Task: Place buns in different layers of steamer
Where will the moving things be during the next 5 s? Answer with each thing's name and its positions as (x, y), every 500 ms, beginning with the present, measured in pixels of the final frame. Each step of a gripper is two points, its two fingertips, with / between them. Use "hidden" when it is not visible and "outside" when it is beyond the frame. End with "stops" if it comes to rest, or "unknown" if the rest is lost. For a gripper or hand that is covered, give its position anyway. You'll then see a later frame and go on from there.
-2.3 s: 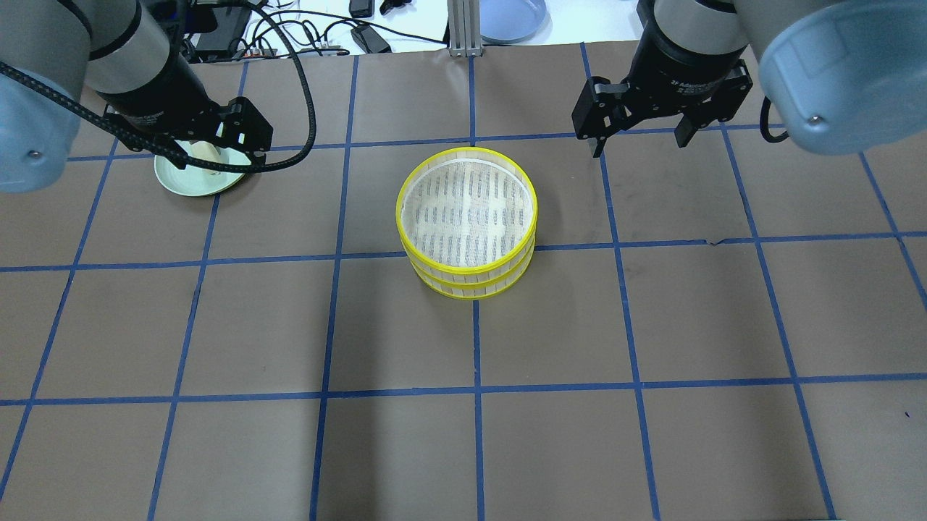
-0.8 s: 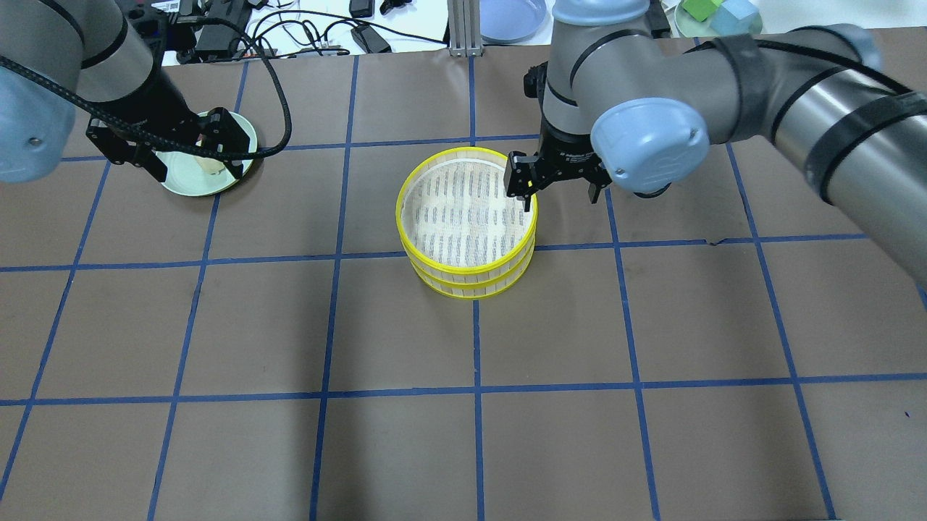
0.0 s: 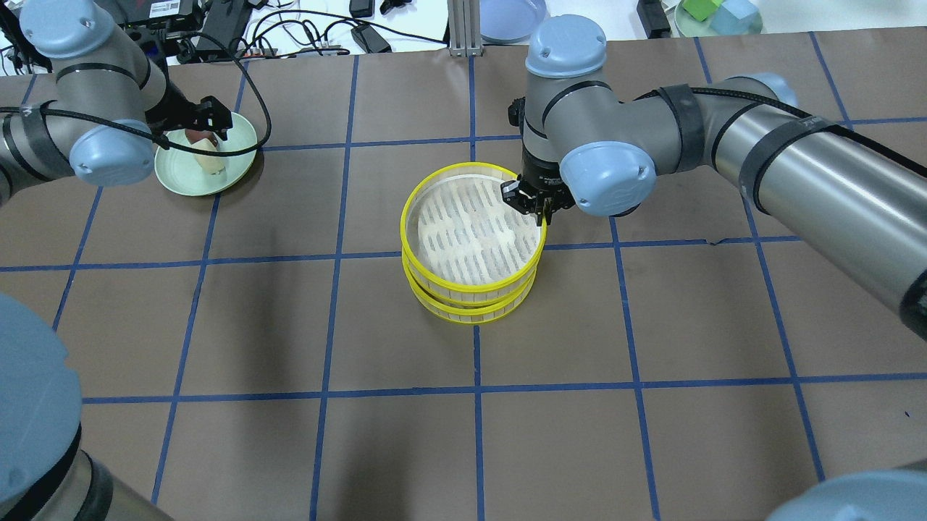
yellow-rimmed steamer layer: (472, 233) (506, 196) (616, 176) (679, 193) (688, 200) stops
white bun: (209, 158) (209, 158) (208, 158) (206, 155) (206, 148) (220, 137) (266, 117) (352, 151) (440, 190) (463, 209) (489, 243)
robot's left gripper: (172, 144)/(224, 136) (173, 163)/(220, 151) (173, 161)/(219, 149) (190, 156)/(229, 143) (207, 149)/(216, 146) (219, 136)/(225, 134) (291, 121)/(296, 119) (384, 151)/(388, 148) (451, 202)/(455, 199) (459, 221)/(478, 210) (448, 227)/(492, 200)
robot's right gripper: (541, 218)/(547, 217) (572, 182)/(578, 182) (702, 159)/(709, 158) (774, 171)/(781, 170) stops

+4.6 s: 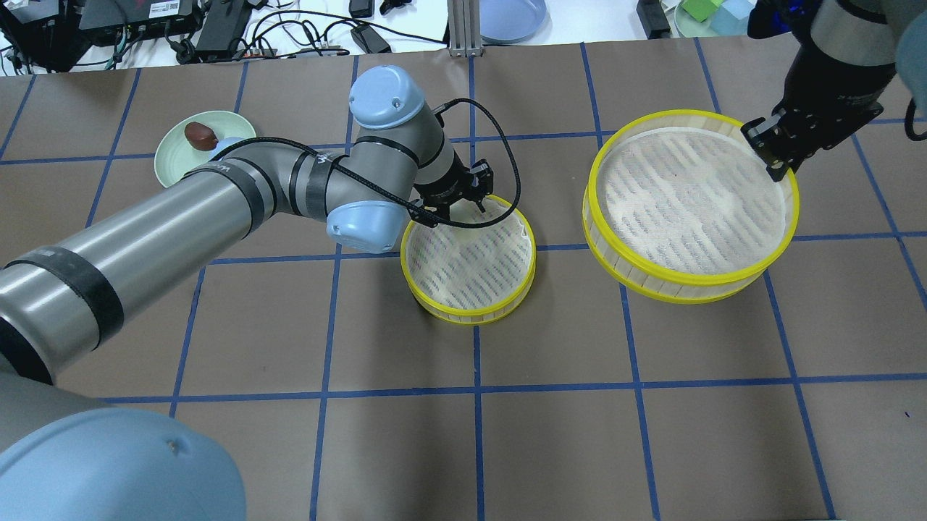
yellow-rimmed steamer layer: (691, 205) (685, 205) (648, 203) (552, 201) (508, 206) (483, 230) (473, 239) stops
white bun: (465, 211) (492, 246) (510, 269) hidden hidden hidden hidden hidden hidden hidden hidden
robot's left gripper: (457, 223)/(479, 209) (448, 226)/(493, 199) (409, 190)/(454, 165) (296, 142)/(342, 128) (226, 137)/(271, 127) (196, 134)/(241, 134) (188, 128)/(230, 137) (175, 125)/(216, 140) (182, 130)/(219, 143) (196, 136)/(214, 142) (195, 133)/(204, 135)
robot's right gripper: (774, 173)/(781, 171) (770, 175)/(777, 173) (755, 172)/(762, 171) (635, 175)/(642, 174) (565, 197)/(571, 196) (548, 216)/(553, 215) (541, 223)/(546, 222) (537, 224)/(542, 223) (536, 225)/(542, 225) (537, 228)/(542, 228) (528, 229)/(551, 227)

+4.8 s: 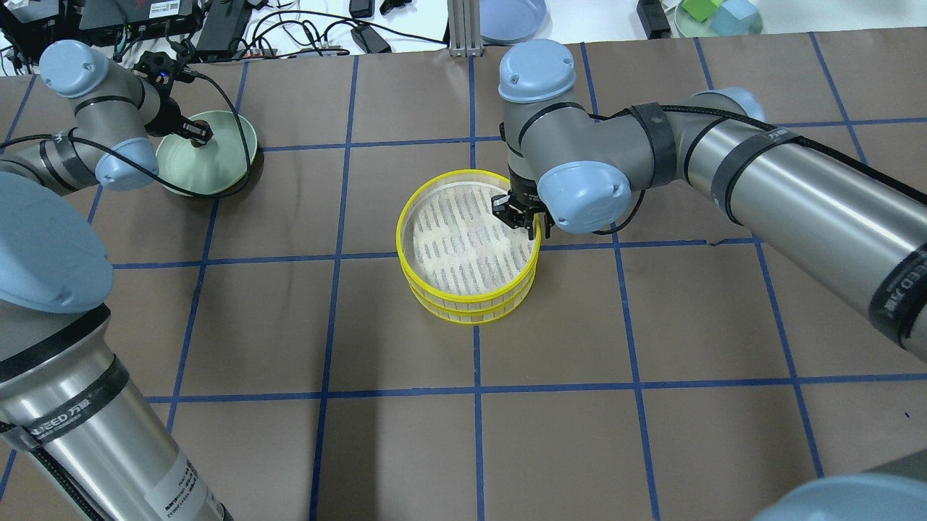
brown bun: (197, 137) (186, 127) (219, 117) (257, 106) (311, 117) (386, 157) (448, 208) (489, 243) (507, 236) stops
robot's left gripper: (197, 136)/(207, 139) (190, 127)/(196, 128) (201, 114)/(207, 114) (260, 101)/(267, 100) (337, 115)/(344, 113) (403, 159)/(411, 157) (436, 213)/(458, 207) (435, 229)/(487, 214) (378, 189)/(439, 179) (233, 153)/(300, 146) (180, 157)/(254, 151)
robot's right gripper: (535, 230)/(545, 230) (522, 212)/(563, 208) (540, 161)/(615, 155) (556, 148)/(636, 144) (619, 124)/(700, 122) (631, 127)/(712, 121) stops

